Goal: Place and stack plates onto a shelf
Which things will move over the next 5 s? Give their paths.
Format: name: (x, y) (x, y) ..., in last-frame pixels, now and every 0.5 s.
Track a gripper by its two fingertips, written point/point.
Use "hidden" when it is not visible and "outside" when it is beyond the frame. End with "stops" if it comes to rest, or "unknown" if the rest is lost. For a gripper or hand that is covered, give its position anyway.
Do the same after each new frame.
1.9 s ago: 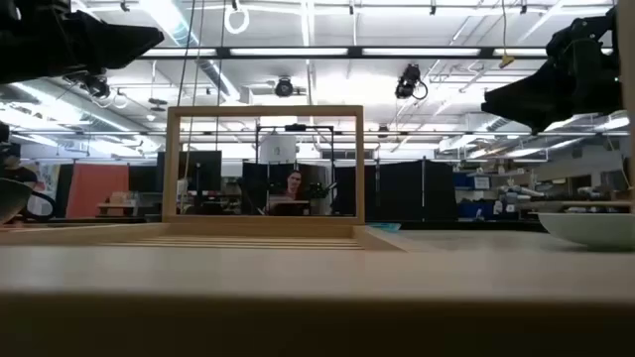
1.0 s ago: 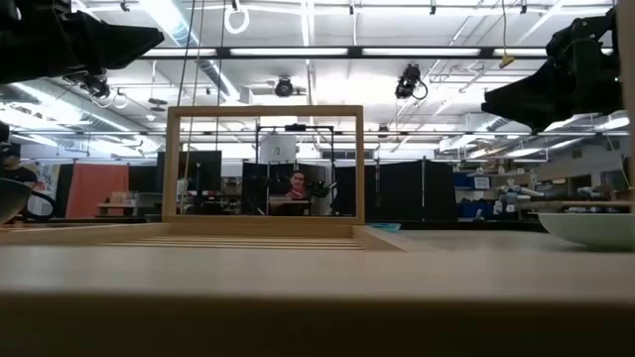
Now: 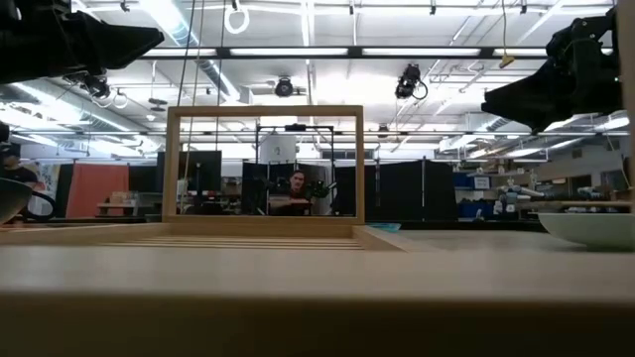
robot's right gripper: (483, 100)/(480, 109) (482, 84)/(480, 100) (484, 56)/(481, 80) (456, 61)/(461, 82) (435, 105)/(447, 119) (431, 162)/(445, 174) (395, 182)/(410, 191) (379, 212)/(394, 221) (383, 217)/(399, 224) (385, 219)/(397, 225) (390, 222)/(395, 225)

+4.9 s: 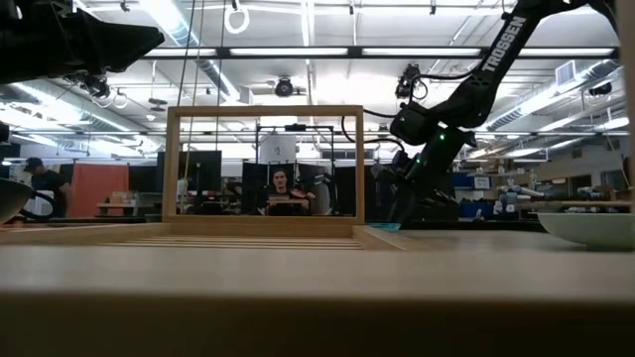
translucent teal plate: (361, 228) (358, 228) (357, 219) (356, 209) (357, 174) (354, 118) (345, 61) hidden hidden hidden (276, 2)
robot's right gripper: (389, 222)/(396, 225) (392, 224)/(392, 224) (391, 223)/(391, 223) (388, 200)/(388, 200) (390, 163)/(390, 163) (388, 114)/(388, 114) (381, 68)/(381, 68) (368, 32)/(368, 32) outside outside (331, 7)/(331, 7)

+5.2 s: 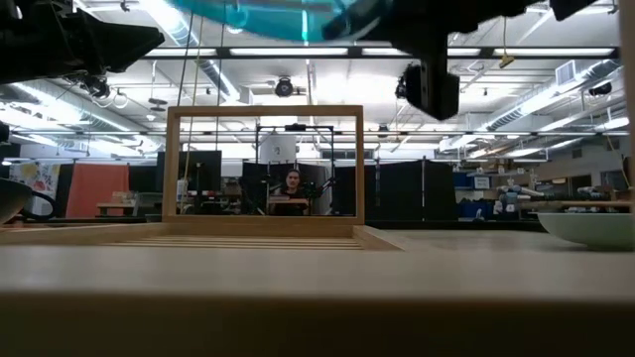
translucent teal plate: (276, 2) (193, 58) (173, 105) (173, 164) (178, 198) (183, 205) (198, 228) (179, 242) stops
robot's left gripper: (165, 37)/(159, 33) (165, 37)/(159, 33) (165, 37)/(159, 33) (165, 37)/(159, 33) (165, 38)/(159, 33) (165, 38)/(159, 34) (165, 38)/(159, 34) (165, 38)/(159, 33) (165, 37)/(159, 33) (163, 30)/(157, 25) (165, 5)/outside
robot's right gripper: (325, 42)/(325, 42) (310, 114)/(310, 114) (301, 155)/(301, 155) (303, 162)/(303, 162) (314, 182)/(314, 182) (313, 181)/(314, 183) (311, 176)/(315, 188) (305, 165)/(318, 197) (307, 164)/(319, 198) (351, 97)/(357, 129) (423, 78)/(423, 95)

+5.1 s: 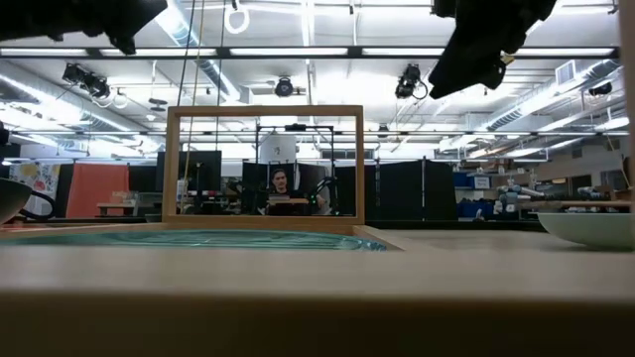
robot's left gripper: (168, 1)/outside outside (51, 40)/outside outside outside outside outside outside outside outside outside
robot's right gripper: (430, 85)/(432, 98) (437, 111)/(440, 117) (440, 144)/(444, 150) stops

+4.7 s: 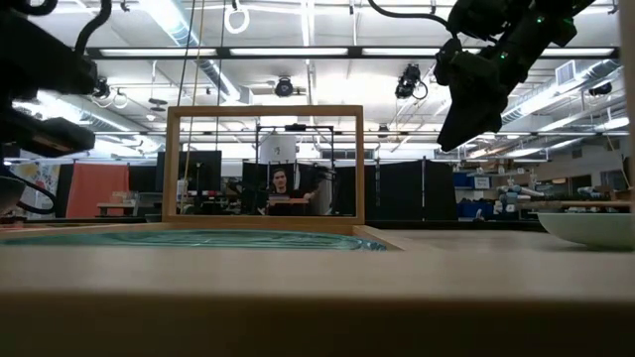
translucent pink plate: hidden hidden hidden (28, 73) (153, 18) (198, 32) (183, 81) (171, 149) (164, 209) (166, 234) (174, 241)
robot's left gripper: outside outside outside (96, 68)/(96, 68) (202, 30)/(202, 30) (223, 48)/(223, 48) (221, 103)/(221, 103) (218, 119)/(218, 119) (190, 173)/(190, 173) (192, 176)/(188, 169) (201, 184)/(191, 162)

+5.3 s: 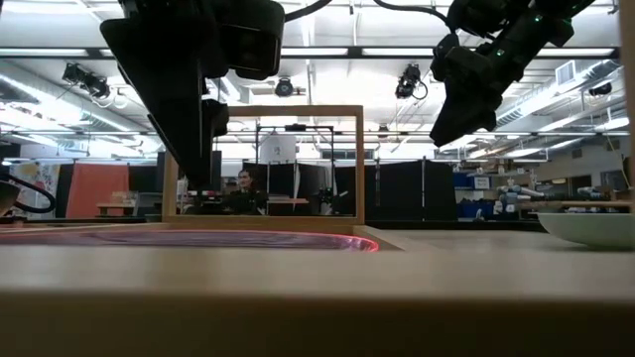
dark grey plate: (203, 222) (203, 222) (203, 222) (203, 222) (203, 222) (203, 222) (203, 222) (203, 222) (203, 220) (201, 217) (198, 210)
robot's left gripper: (202, 186)/(190, 158) (217, 167)/(211, 129) (315, 41)/outside (291, 33)/(296, 10) (248, 83)/(254, 74) (196, 153)/(206, 149) (169, 202)/(179, 200) (166, 214)/(179, 211) (162, 226)/(177, 222) (161, 231)/(172, 228) (163, 231)/(169, 229)

